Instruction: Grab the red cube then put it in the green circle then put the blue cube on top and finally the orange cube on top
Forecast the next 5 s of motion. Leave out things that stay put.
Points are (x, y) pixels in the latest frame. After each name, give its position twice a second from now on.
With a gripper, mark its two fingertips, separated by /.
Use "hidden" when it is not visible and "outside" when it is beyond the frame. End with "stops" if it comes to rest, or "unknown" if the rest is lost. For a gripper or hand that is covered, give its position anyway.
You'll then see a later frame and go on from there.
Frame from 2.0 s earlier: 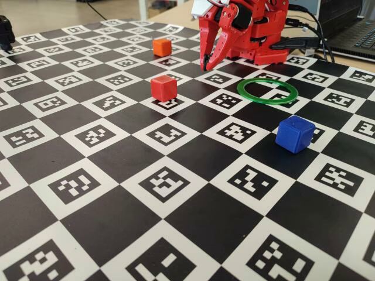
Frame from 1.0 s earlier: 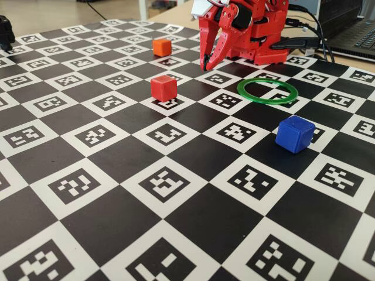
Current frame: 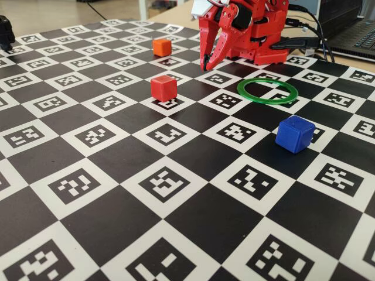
red gripper: (208, 70)/(203, 71) (208, 70)/(203, 71) (209, 71)/(205, 72) (213, 56)/(210, 57) outside outside outside (131, 36)/(182, 39) (132, 63)/(180, 60) (134, 90)/(179, 82) (133, 94)/(177, 86)

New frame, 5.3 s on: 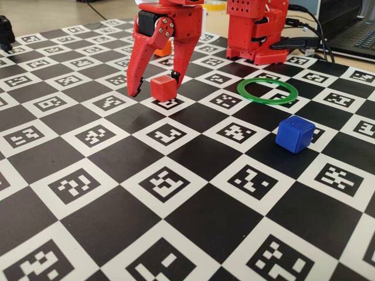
red cube: (163, 88) (167, 88) (168, 88) (179, 54) (192, 26) (235, 40) (262, 55) (260, 78) (262, 78) (270, 77) (270, 79)
red gripper: (132, 97)/(175, 89) (156, 98)/(178, 90) (158, 99)/(179, 90) (166, 62)/(190, 57) (179, 32)/(204, 30) (223, 48)/(244, 42) (253, 63)/(270, 55) (251, 87)/(268, 77) (253, 87)/(270, 77) (261, 86)/(277, 76) (262, 89)/(277, 78)

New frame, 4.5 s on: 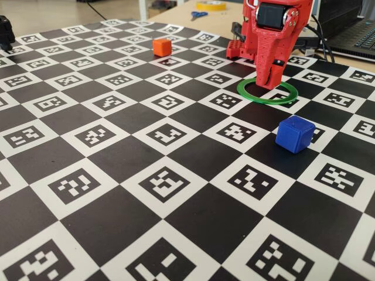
red gripper: (261, 86)/(277, 76) (262, 89)/(277, 78) (262, 91)/(277, 81) (257, 92)/(276, 81) (249, 91)/(274, 80) (244, 85)/(271, 73) (240, 59)/(270, 50) (248, 58)/(278, 49) (265, 81)/(293, 69) (282, 103)/(308, 89) (288, 121)/(314, 106)

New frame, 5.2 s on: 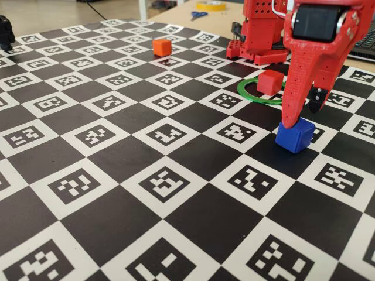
blue cube: (295, 134) (295, 134) (295, 134) (292, 134) (286, 121) (270, 81) (252, 48) (249, 48) (245, 48) (263, 48) (275, 49)
red gripper: (288, 128)/(314, 113) (284, 148)/(311, 128) (278, 151)/(305, 131) (280, 149)/(303, 132) (276, 136)/(298, 119) (260, 94)/(281, 79) (242, 57)/(264, 46) (238, 57)/(259, 46) (234, 57)/(255, 47) (255, 56)/(273, 46) (269, 58)/(283, 48)

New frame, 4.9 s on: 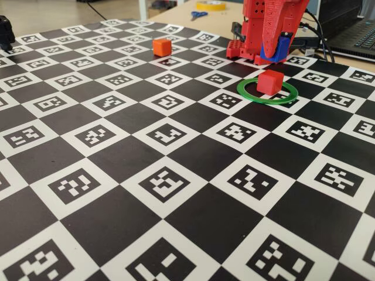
blue cube: (275, 49) (274, 53) (275, 56) (276, 59) (276, 62) (274, 63) stops
red gripper: (269, 57)/(284, 47) (267, 61)/(282, 52) (269, 65)/(284, 55) (270, 68)/(285, 58) (270, 71)/(285, 61) (268, 72)/(282, 62) (258, 72)/(281, 62) (253, 70)/(285, 60) (255, 60)/(285, 52) (240, 30)/(276, 27) (171, 7)/(229, 12)

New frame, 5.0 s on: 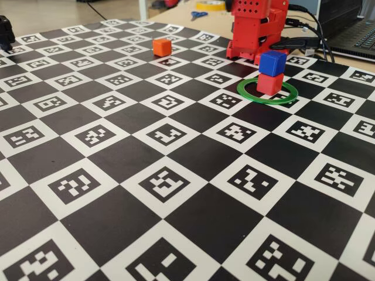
orange cube: (162, 47) (162, 47) (162, 47) (162, 47) (162, 47) (162, 47) (162, 47) (163, 47) (164, 47) (170, 36) (178, 22)
red gripper: (171, 7)/(229, 12) (121, 17)/(171, 11) (114, 12)/(155, 8) (126, 23)/(163, 19) (138, 34)/(171, 30) (146, 45)/(176, 40) (140, 50)/(171, 47) (148, 52)/(171, 48) (156, 55)/(172, 49) (161, 44)/(179, 39) (166, 30)/(187, 26)

